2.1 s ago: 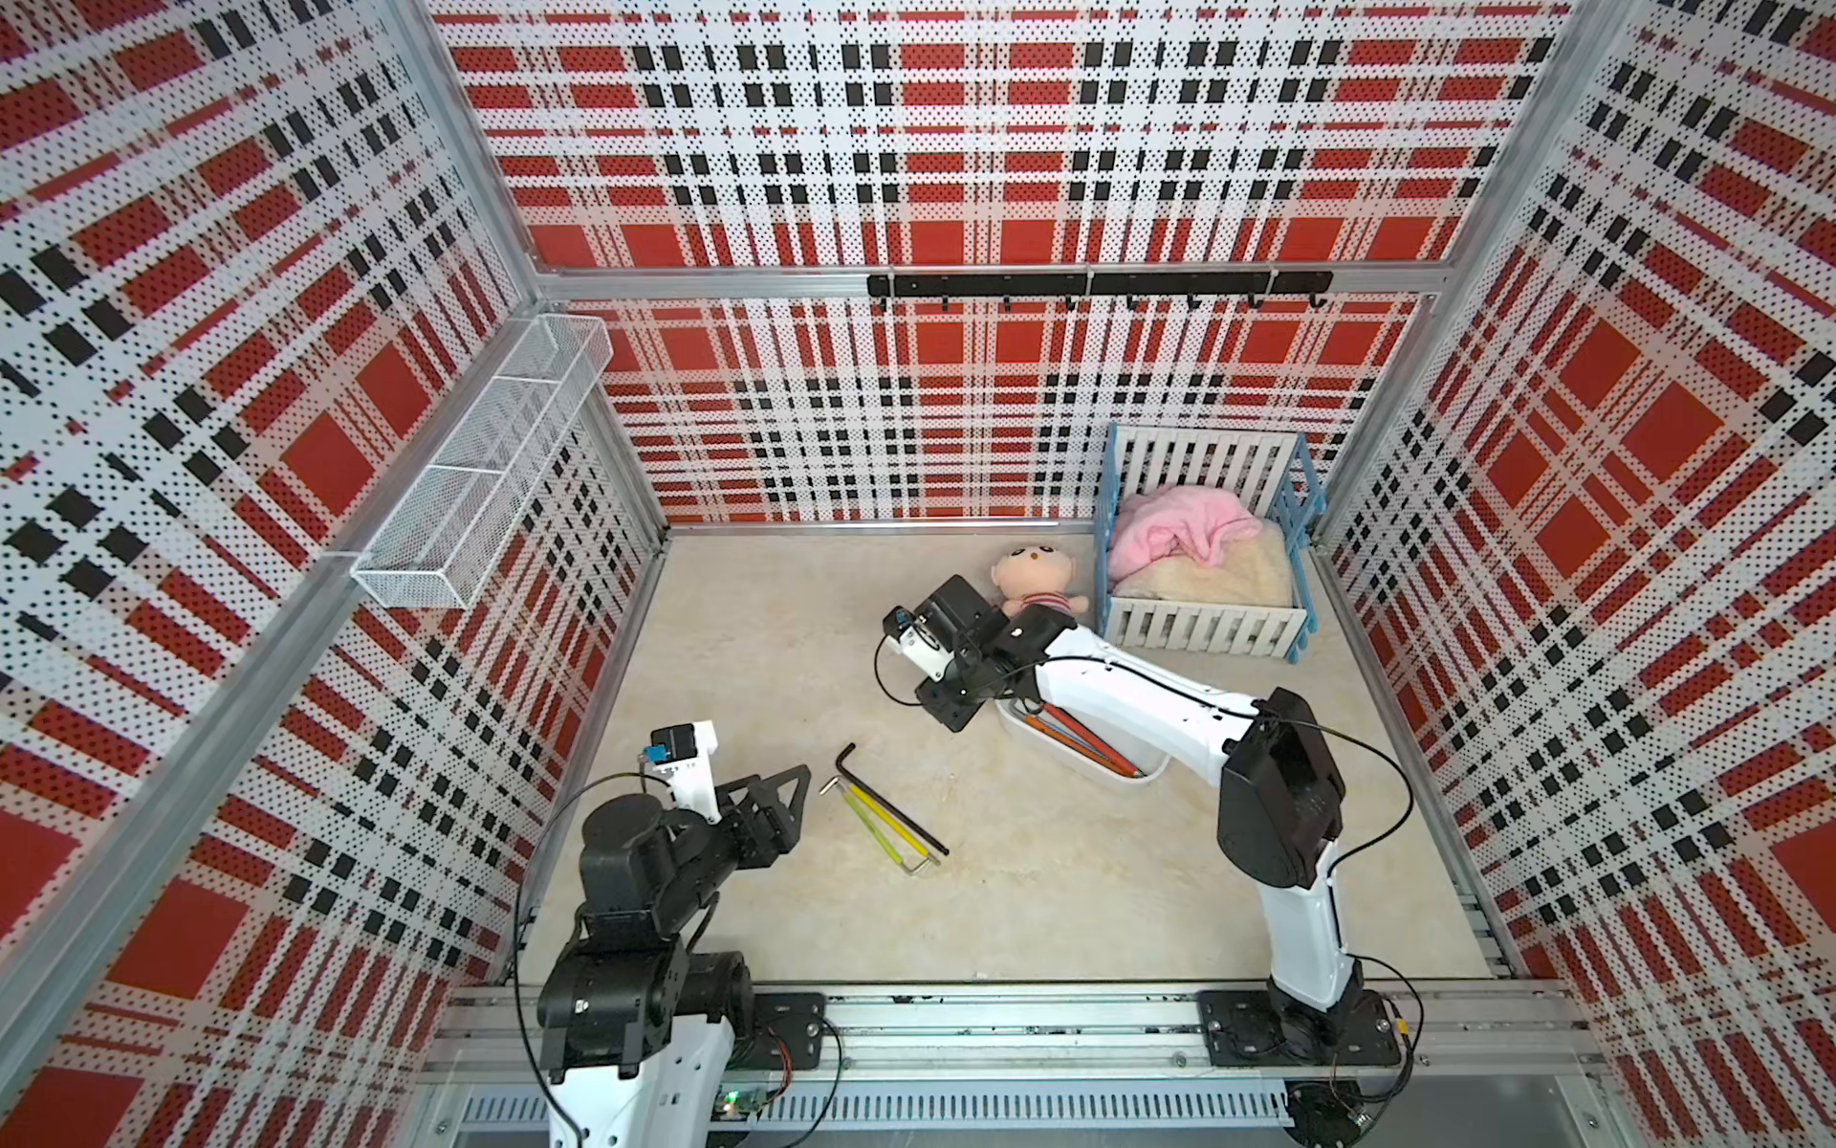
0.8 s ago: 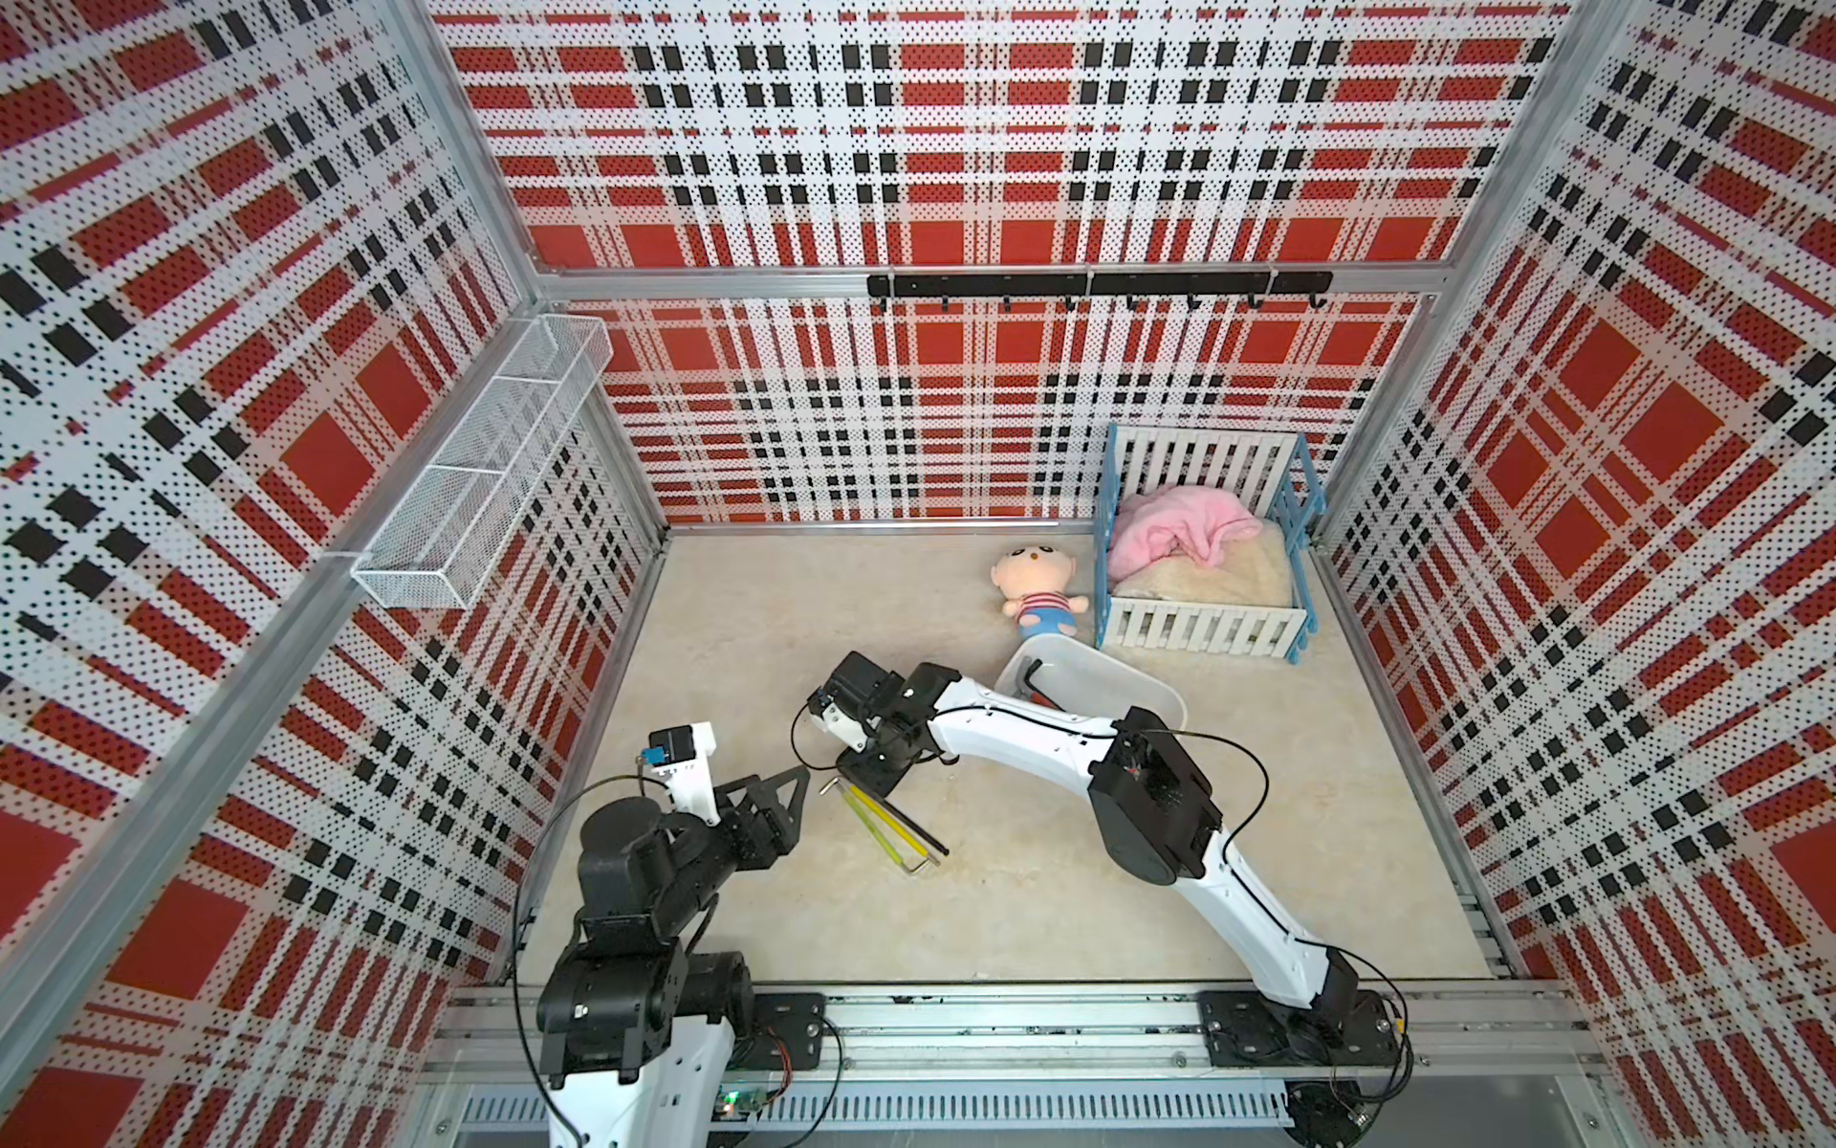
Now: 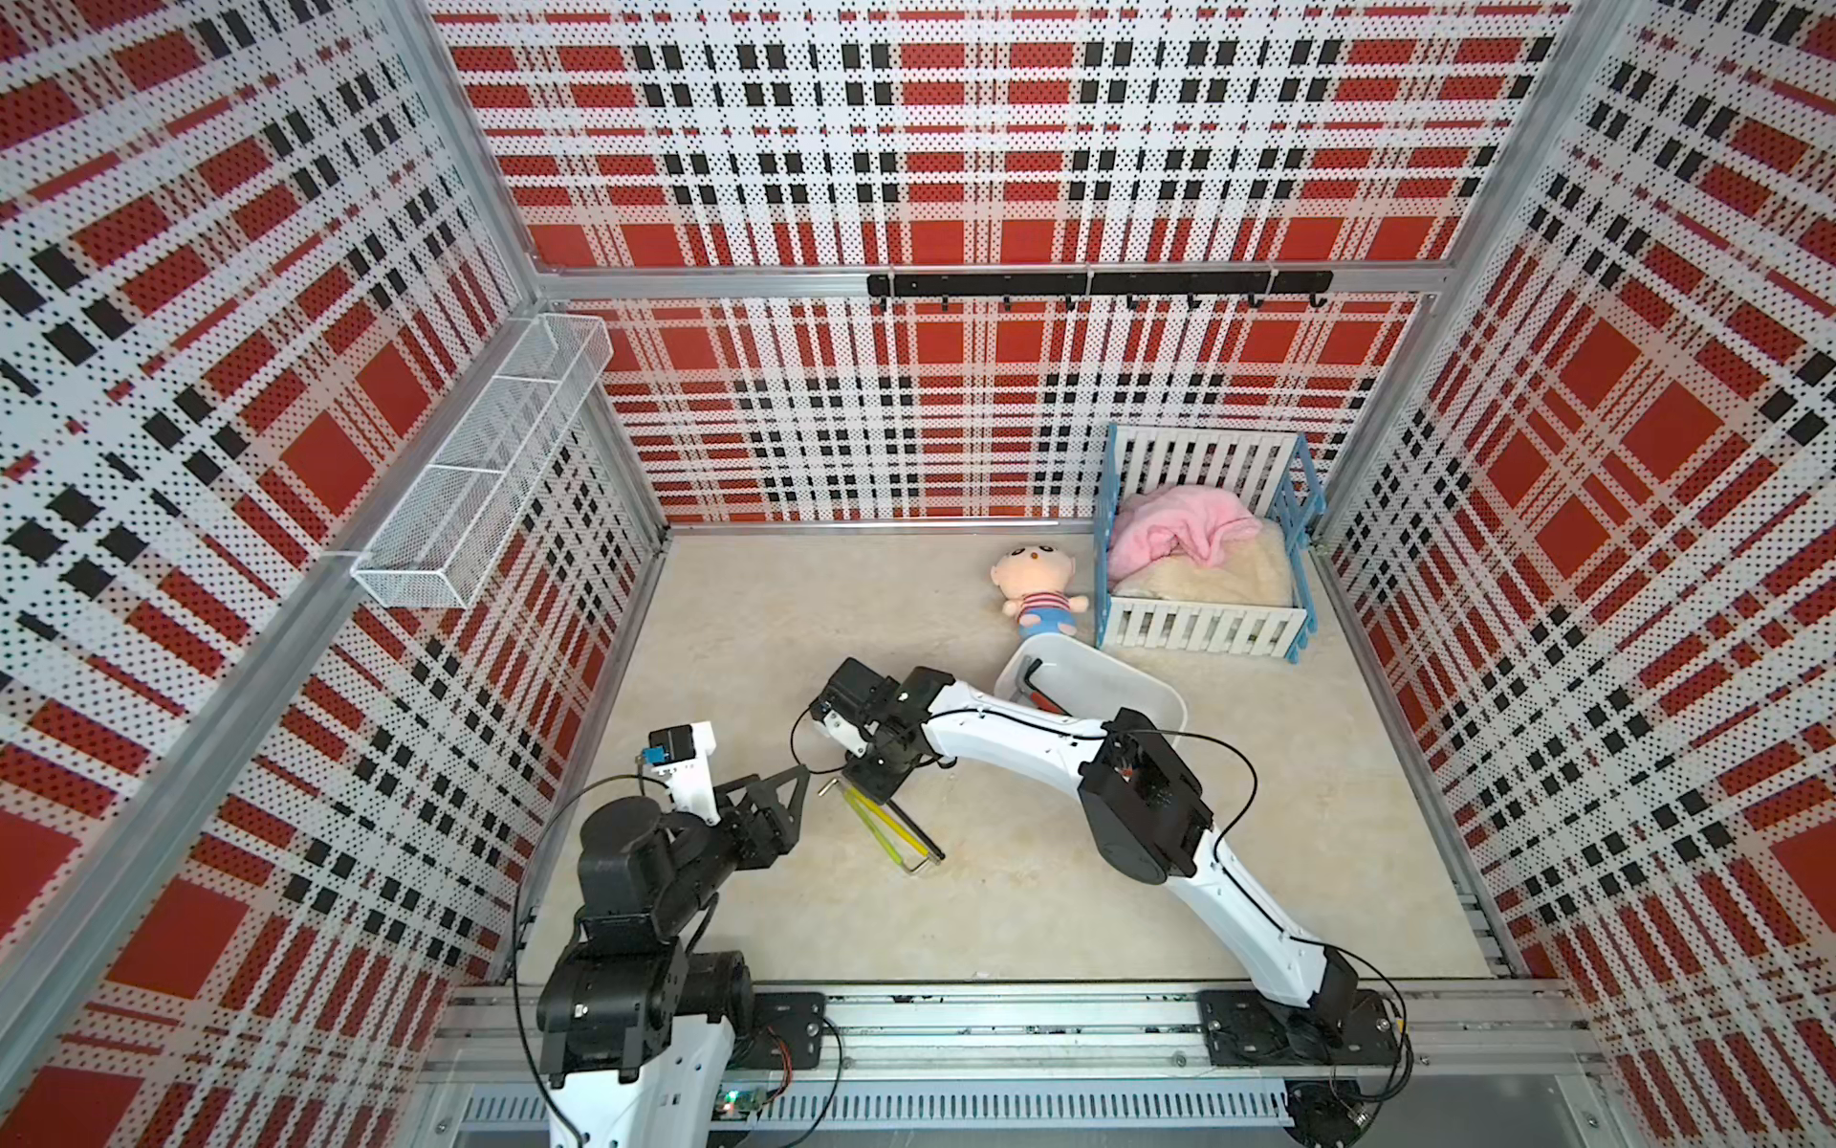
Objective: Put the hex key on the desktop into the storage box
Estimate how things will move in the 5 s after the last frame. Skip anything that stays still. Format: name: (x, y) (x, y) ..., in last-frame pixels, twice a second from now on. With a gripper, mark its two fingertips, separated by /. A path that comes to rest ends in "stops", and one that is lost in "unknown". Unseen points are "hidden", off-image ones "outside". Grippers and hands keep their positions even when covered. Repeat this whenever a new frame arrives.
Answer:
black hex key: (889, 804) (895, 804) (897, 795) (898, 792) (903, 772) (957, 733) (1051, 691) (1086, 704) (1081, 718) stops
right gripper: (861, 786)/(881, 795) (863, 784)/(881, 789) (866, 784)/(881, 787) (866, 784)/(881, 786) (871, 764)/(885, 765) (928, 721)/(941, 721) (1027, 675)/(1039, 675) (1056, 689)/(1068, 689) (1052, 706)/(1063, 706) stops

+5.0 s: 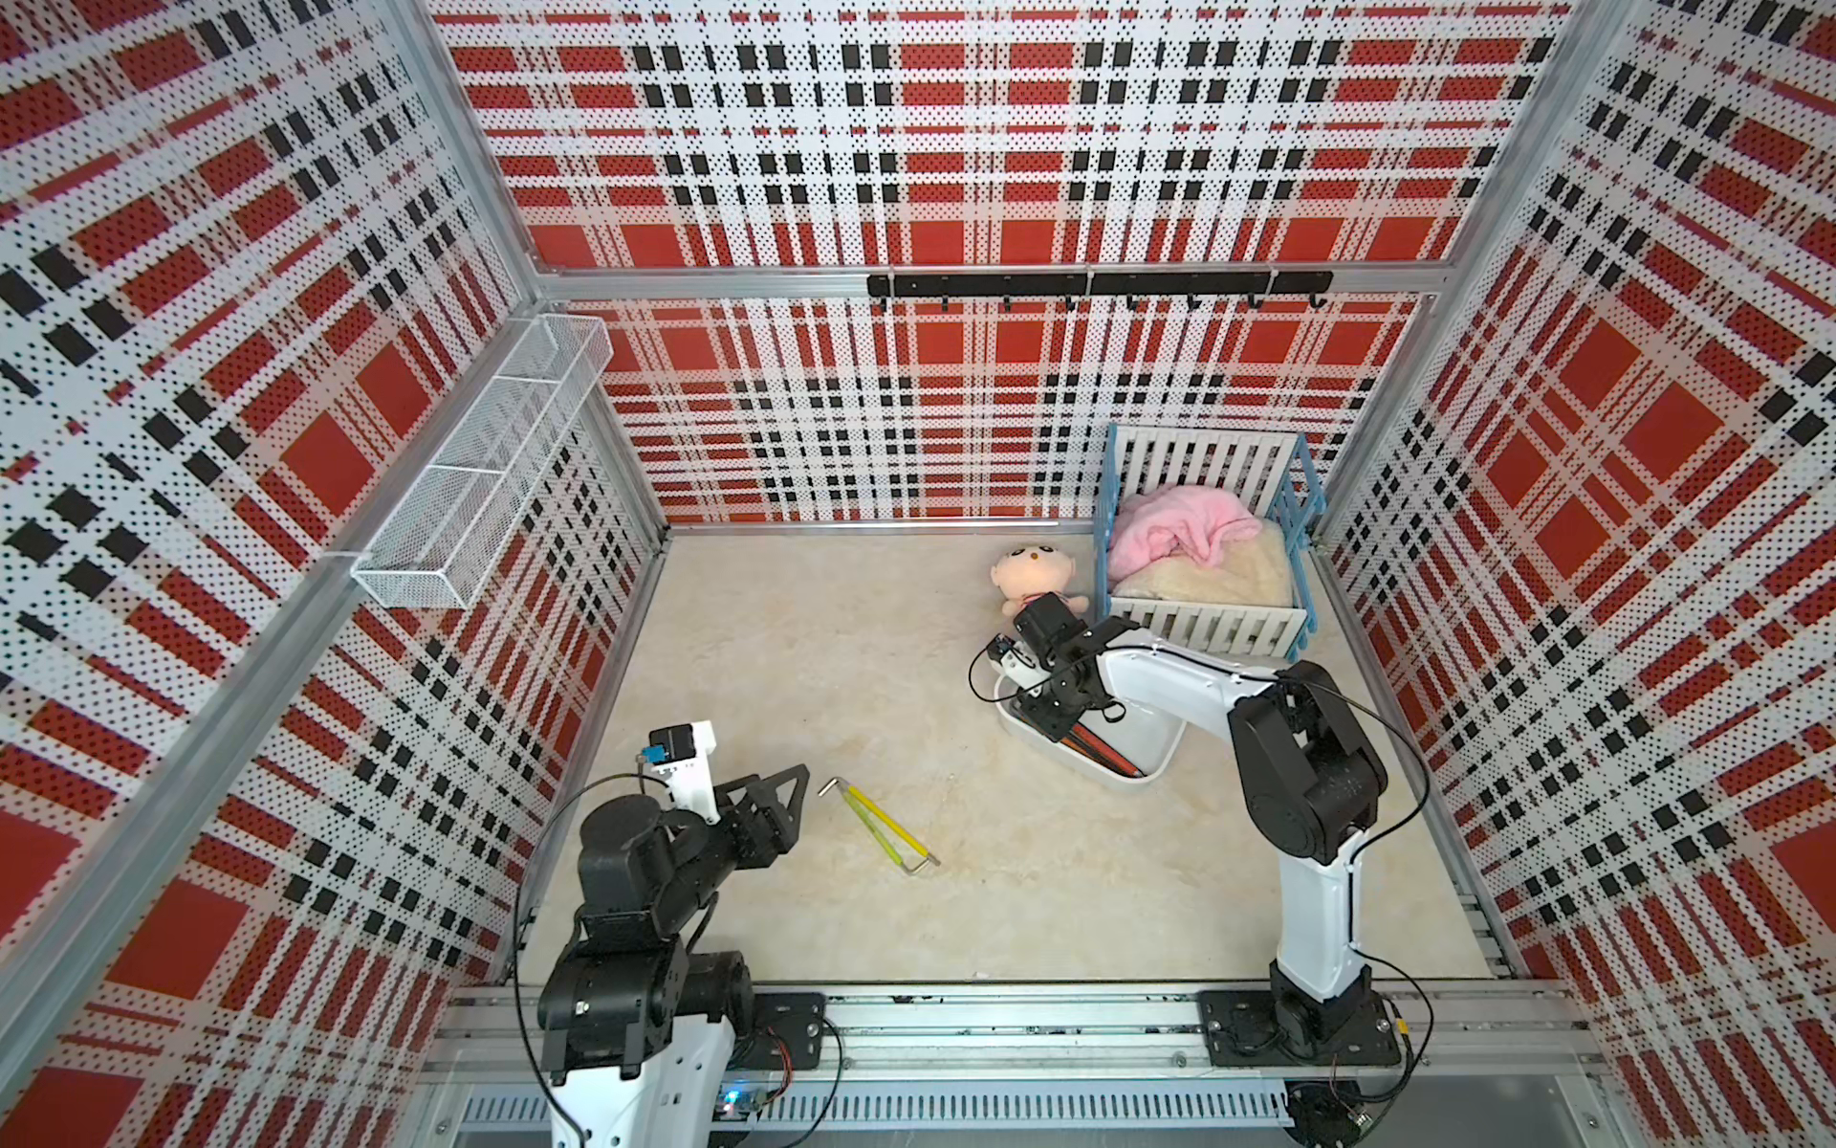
yellow hex key: (884, 818) (884, 818) (884, 818) (884, 818) (884, 818) (884, 818) (890, 811) (892, 809) (899, 798) (917, 747) (996, 696)
right gripper: (1041, 715)/(1059, 717) (1033, 709)/(1056, 720) (973, 706)/(993, 720) (912, 751)/(934, 763) (852, 795)/(875, 806) (854, 800)/(875, 811) (860, 798)/(875, 805) (861, 798)/(875, 804) (867, 784)/(882, 788) (890, 732)/(904, 735) (975, 684)/(989, 684)

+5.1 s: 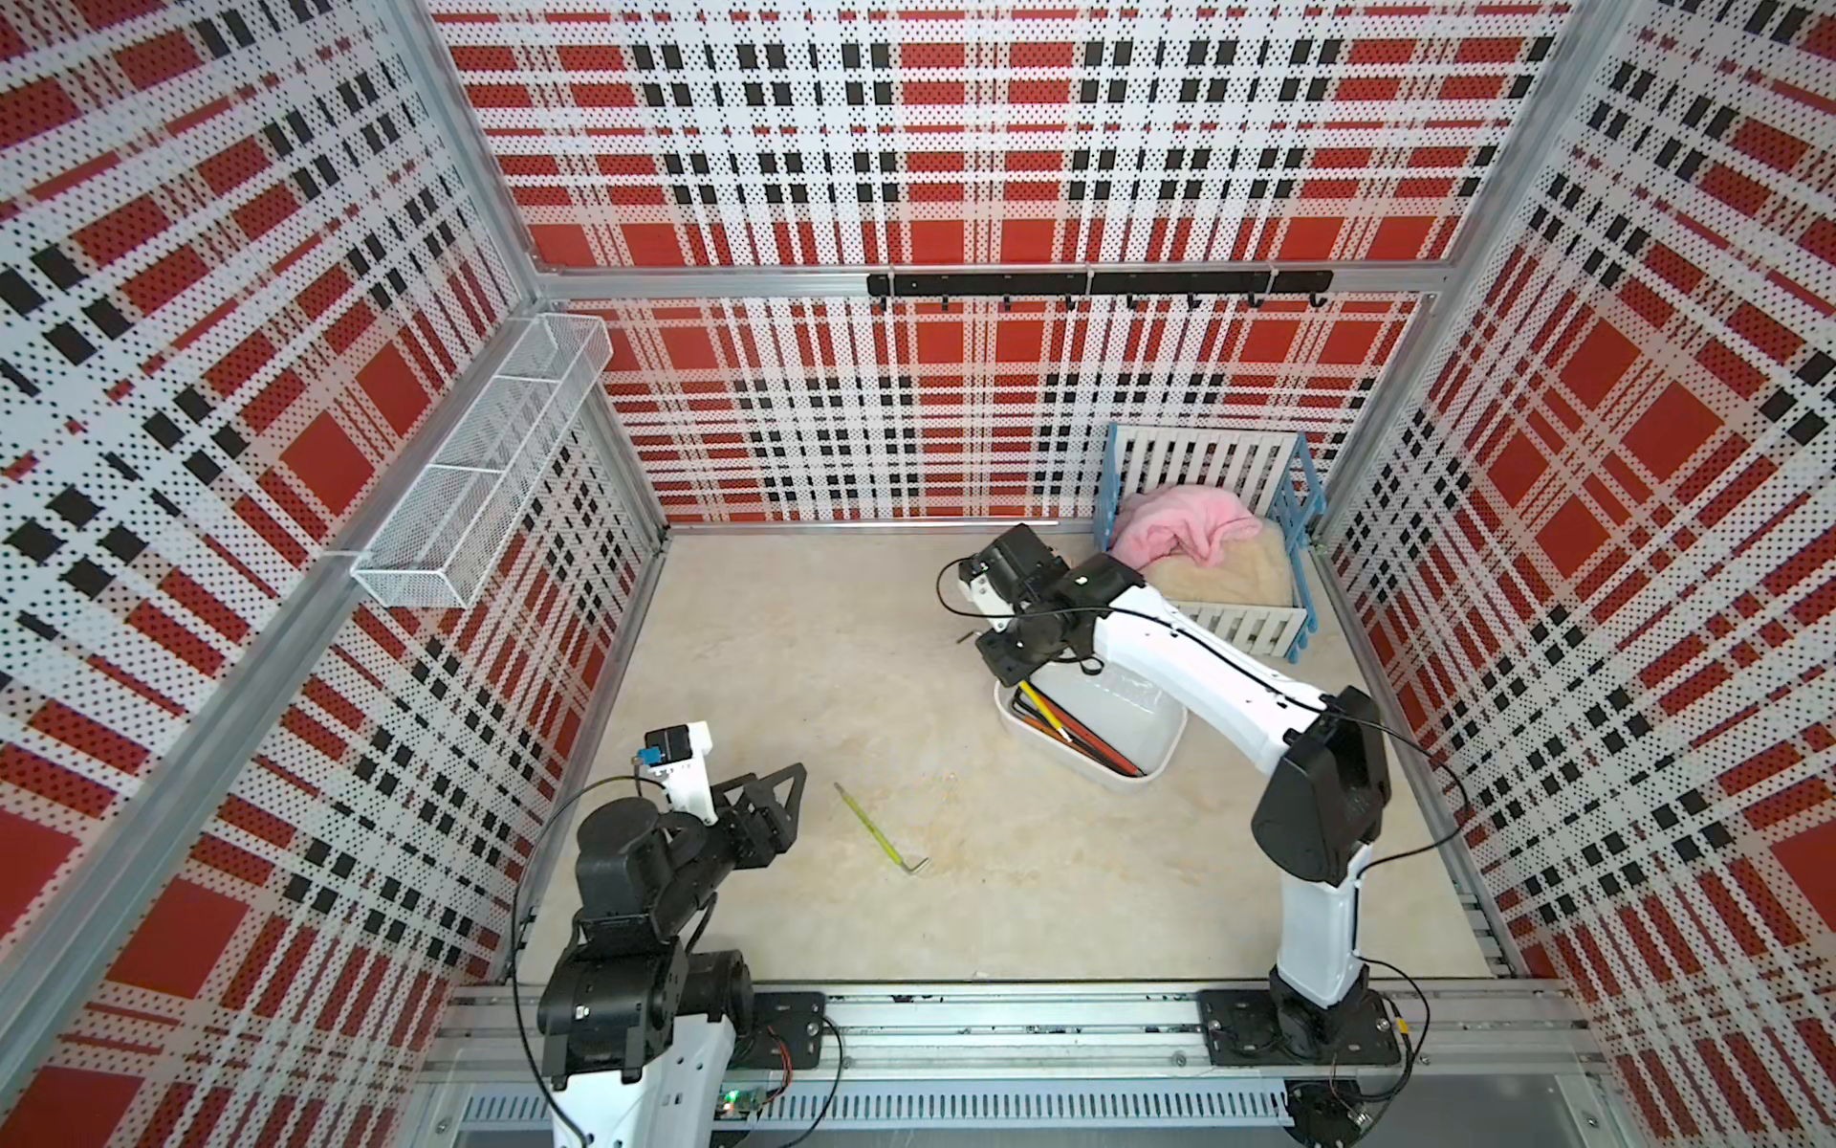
yellow hex key: (1021, 683) (1096, 709) stops
right gripper: (1001, 672)/(1015, 672) (1070, 700)/(1084, 700) (1067, 704)/(1082, 706) (1060, 711)/(1078, 717) (1052, 702)/(1074, 713) (1024, 695)/(1047, 706) (875, 812)/(898, 827) (858, 832)/(881, 850) stops

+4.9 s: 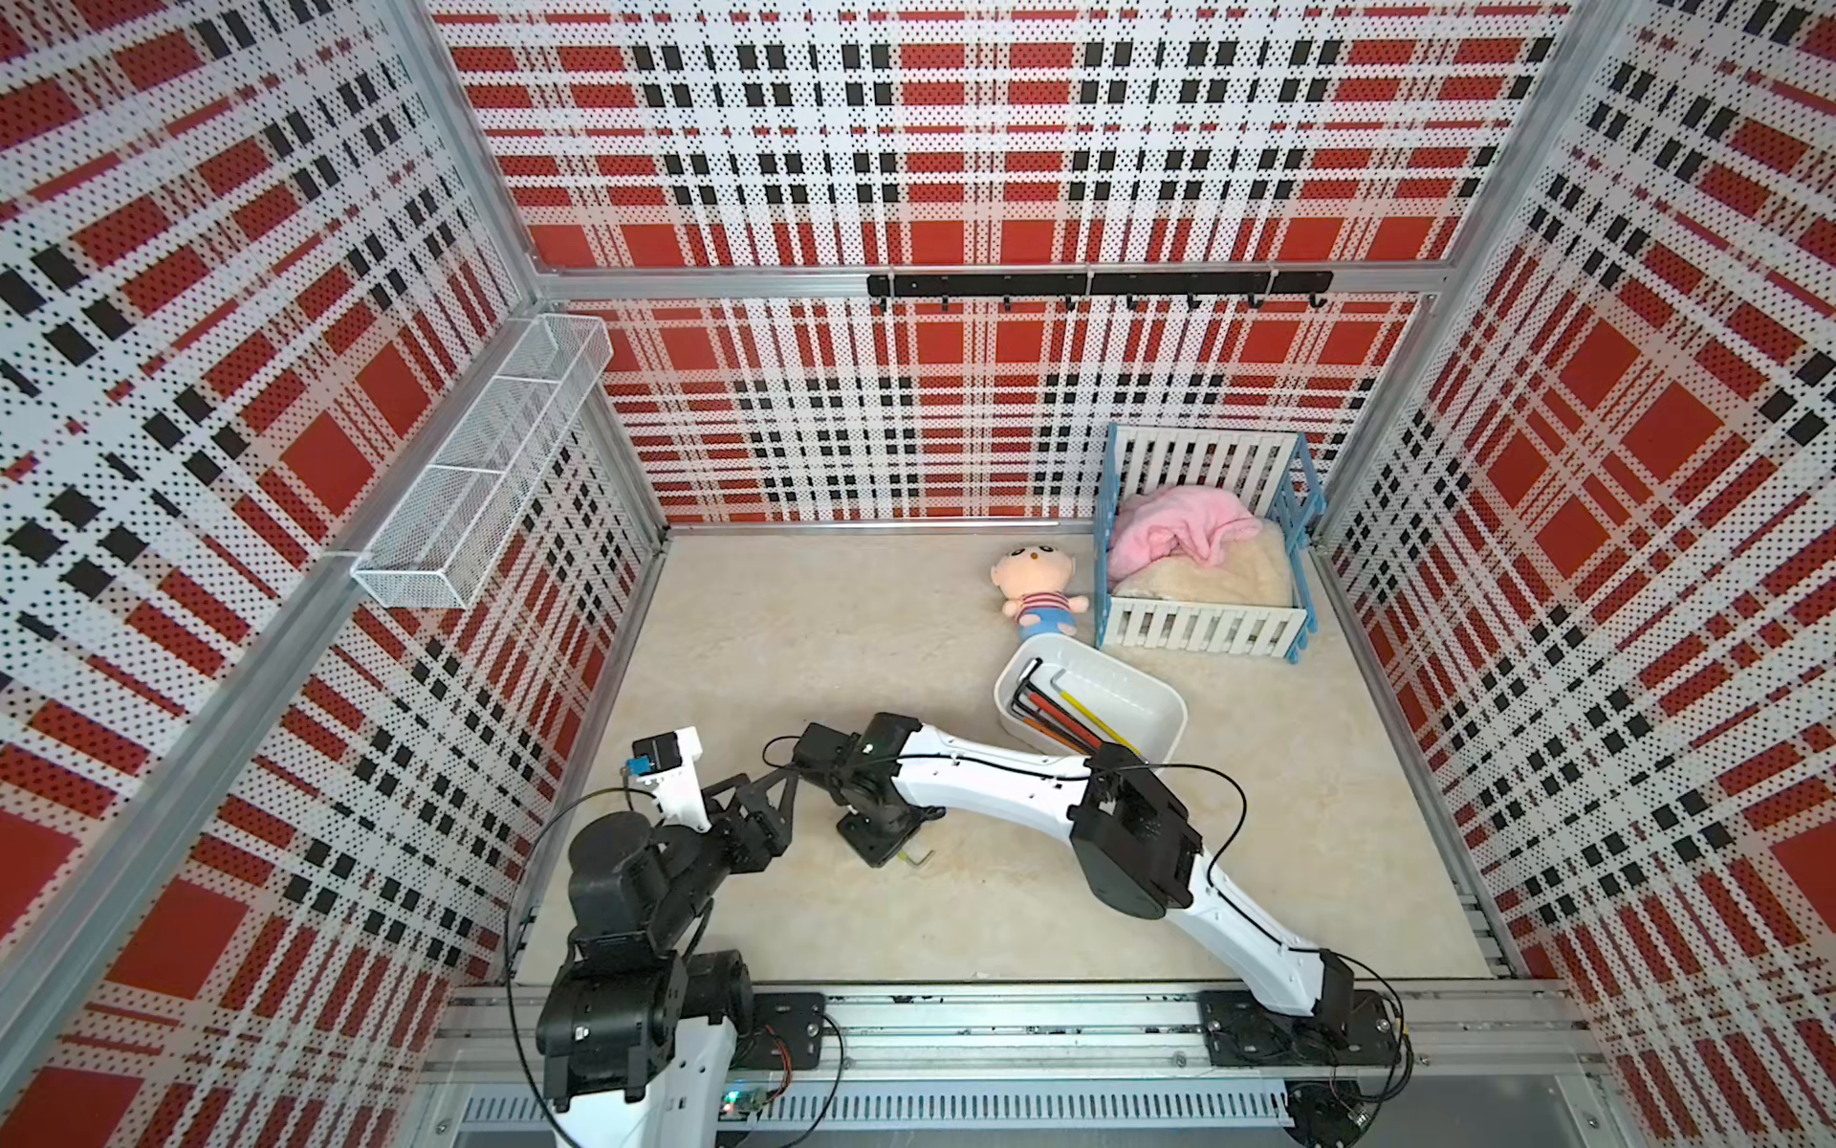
lime green hex key: (881, 827) (881, 827) (884, 769) (936, 697) (1044, 661) (1098, 702) (1094, 712) stops
left gripper: (798, 763)/(789, 821) (798, 763)/(789, 821) (798, 763)/(789, 821) (798, 763)/(789, 820) (800, 763)/(792, 818) (801, 761)/(792, 818) (803, 761)/(794, 816) (811, 765)/(800, 820) (821, 772)/(806, 827) (814, 700)/(806, 750) (843, 621)/(857, 668)
right gripper: (866, 841)/(881, 844) (866, 841)/(881, 844) (872, 784)/(886, 786) (928, 711)/(942, 714) (1035, 677)/(1049, 680) (1087, 715)/(1101, 718) (1083, 722)/(1099, 724) (1080, 718)/(1100, 726) (1079, 712)/(1102, 726) (1171, 619)/(1185, 599) (1213, 672)/(1229, 639)

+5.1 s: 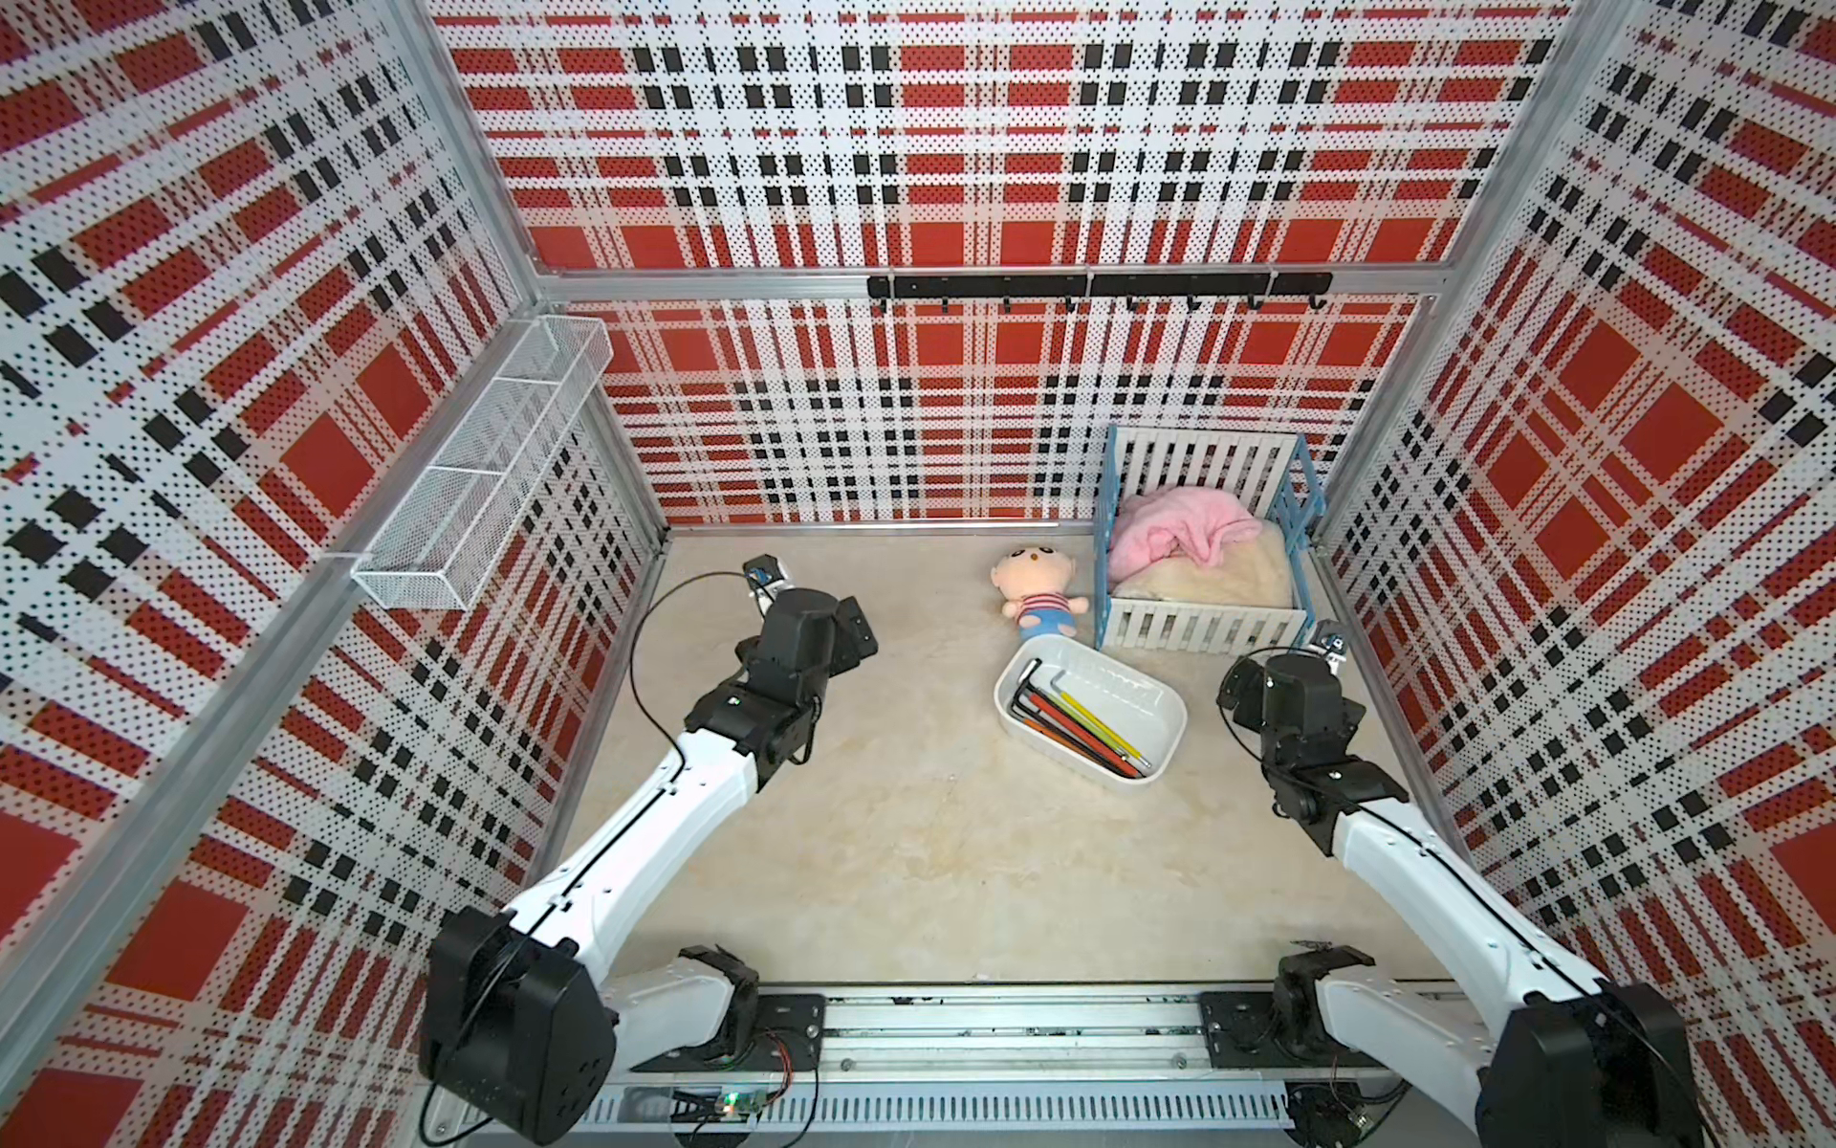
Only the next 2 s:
left gripper: (855, 600)/(875, 646) (794, 652)/(820, 698) (763, 665)/(795, 720) stops

